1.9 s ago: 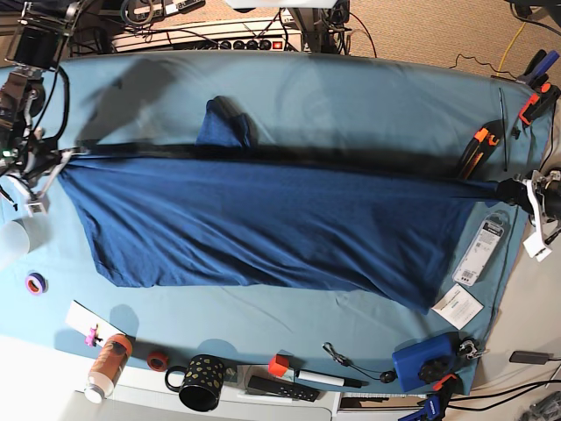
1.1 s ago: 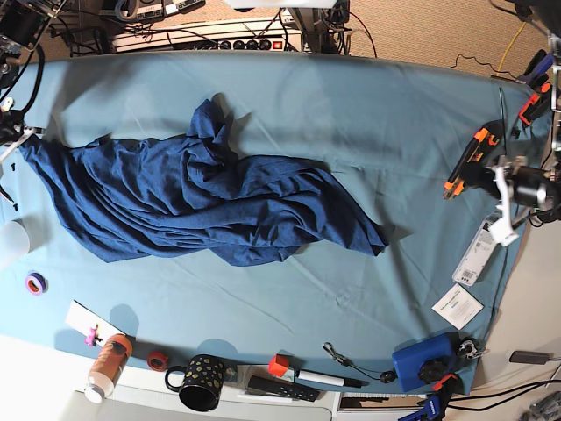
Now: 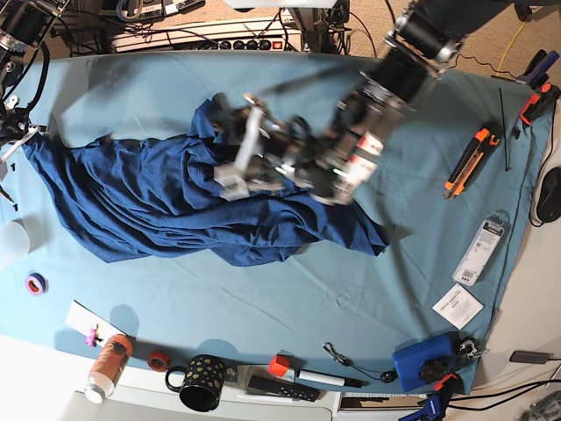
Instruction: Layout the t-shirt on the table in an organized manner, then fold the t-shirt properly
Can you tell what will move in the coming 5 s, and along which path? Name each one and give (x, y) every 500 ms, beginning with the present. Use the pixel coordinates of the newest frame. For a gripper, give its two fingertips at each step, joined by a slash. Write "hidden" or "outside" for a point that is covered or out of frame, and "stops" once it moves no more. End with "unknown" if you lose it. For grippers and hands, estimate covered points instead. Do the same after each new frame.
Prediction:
blue t-shirt: (200, 200) (200, 200) (200, 200) (193, 198) (187, 197) (224, 224) (253, 269) (240, 245) (244, 228) (249, 224) (252, 222)
robot's left gripper: (221, 154)/(212, 125) (187, 182)/(176, 150) (196, 168)/(187, 136) (239, 176)/(239, 175) (317, 249)/(316, 248) (396, 253)/(395, 252) (405, 404)/(404, 403) (398, 316)/(397, 315) (395, 217)/(394, 216) (406, 207)/(405, 207) (403, 215)/(383, 197)
robot's right gripper: (32, 125)/(31, 124) (32, 125)/(31, 124) (32, 125)/(31, 125) (32, 125)/(31, 124) (38, 129)/(37, 129) (54, 145)/(53, 145) (38, 264)/(38, 264) (61, 265)/(60, 265) (85, 204)/(84, 204) (90, 169)/(90, 169) (89, 165)/(88, 165)

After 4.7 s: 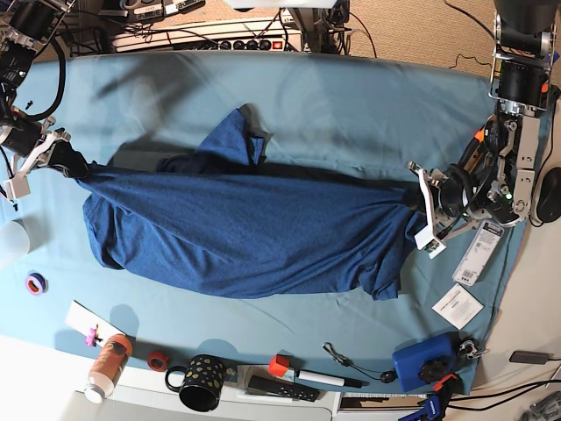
blue t-shirt: (250, 223) (253, 221) (255, 221) (255, 221) (255, 222) (253, 219) (253, 216) (252, 212) (253, 210) (259, 211) (265, 210)
robot's left gripper: (406, 208)/(404, 206) (360, 199)/(347, 177) (306, 170)/(291, 149) (274, 156)/(257, 131) (245, 149)/(237, 139) (214, 84)/(214, 83) (210, 81)/(210, 79) (268, 41)/(268, 38) (329, 79)/(329, 76) (437, 170)/(435, 168) (534, 224)/(532, 222)

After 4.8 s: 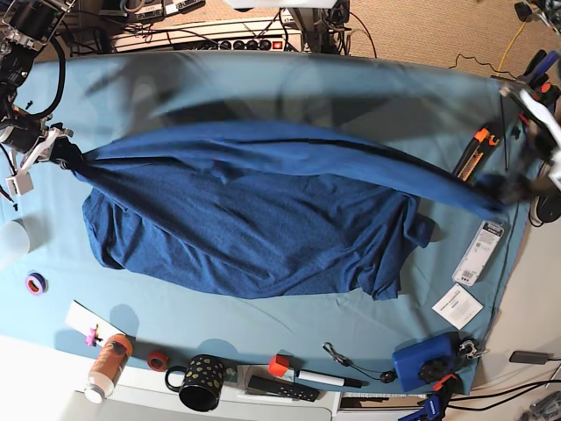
blue t-shirt: (263, 208) (269, 212) (268, 208) (265, 202) (260, 194) (253, 188) (248, 186) (249, 185) (249, 185) (252, 179) (252, 180)
robot's left gripper: (498, 199)/(496, 197) (540, 226)/(538, 224) (515, 185)/(513, 183) (504, 148)/(502, 147) (517, 146)/(515, 145) (514, 127)/(512, 126) (512, 118)/(511, 117) stops
robot's right gripper: (83, 156)/(83, 156) (83, 156)/(83, 156) (83, 156)/(83, 156) (84, 156)/(83, 156) (92, 116)/(91, 116) (85, 115)/(84, 115) (79, 117)/(78, 117) (79, 118)/(78, 118) (79, 118)/(78, 118) (84, 116)/(72, 119) (102, 132)/(94, 135)

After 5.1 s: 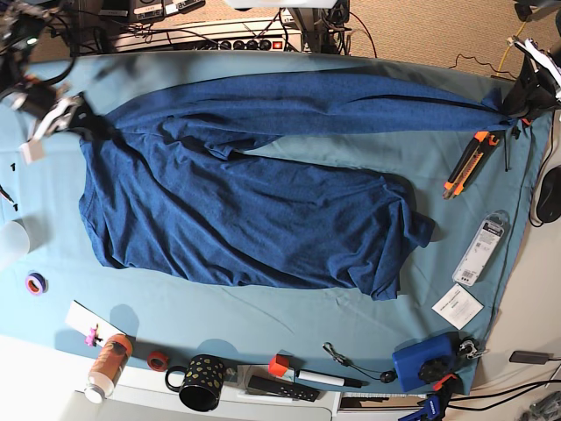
blue t-shirt: (252, 180) (252, 180) (252, 180) (252, 180) (253, 180) (244, 181) (234, 179) stops
robot's left gripper: (512, 118)/(511, 117) (512, 118)/(511, 117) (512, 118)/(511, 117) (512, 118)/(511, 117) (512, 118)/(511, 117) (494, 115)/(492, 114) (444, 89)/(442, 88) (469, 101)/(465, 98) (473, 130)/(455, 122) (421, 174)/(406, 169) (403, 220)/(391, 219)
robot's right gripper: (116, 128)/(108, 130) (165, 117)/(161, 118) (140, 120)/(134, 119) (117, 99)/(112, 93) (139, 127)/(136, 125) (82, 121)/(82, 121) (75, 116)/(74, 116) (69, 118)/(69, 117) stops

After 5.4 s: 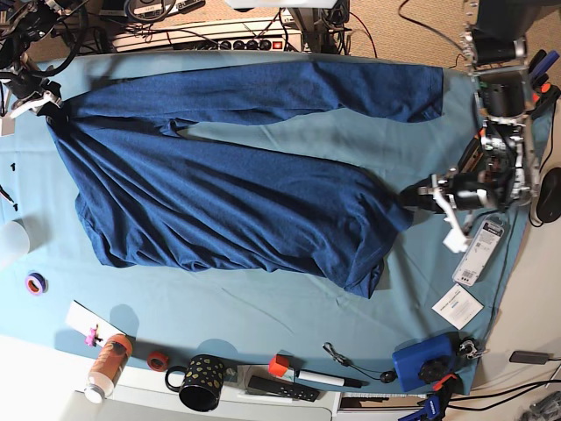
blue t-shirt: (233, 176) (233, 176) (232, 176) (232, 176) (235, 175) (238, 173) (239, 172) (245, 169) stops
robot's left gripper: (404, 210)/(404, 210) (419, 216)/(419, 216) (408, 227)/(396, 225) (391, 222)/(390, 222) (408, 213)/(407, 212) (421, 194)/(420, 194) (413, 191)/(412, 190) (432, 175)/(432, 175) (458, 165)/(458, 165) (452, 167)/(452, 167) (456, 170)/(449, 170)

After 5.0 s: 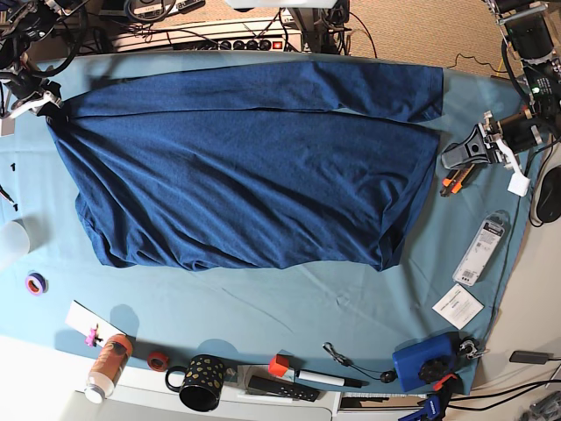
robot's left gripper: (456, 170)/(449, 170) (479, 162)/(471, 162) (466, 105)/(456, 100) (450, 102)/(441, 98) stops
robot's right gripper: (69, 117)/(69, 116) (70, 118)/(69, 118) (70, 119)/(69, 119) (79, 126)/(69, 122) (96, 104)/(91, 97) (116, 79)/(114, 71) (124, 83)/(122, 75) (138, 101)/(138, 94) (120, 79)/(122, 73) (124, 92)/(125, 84) (125, 92)/(126, 85)

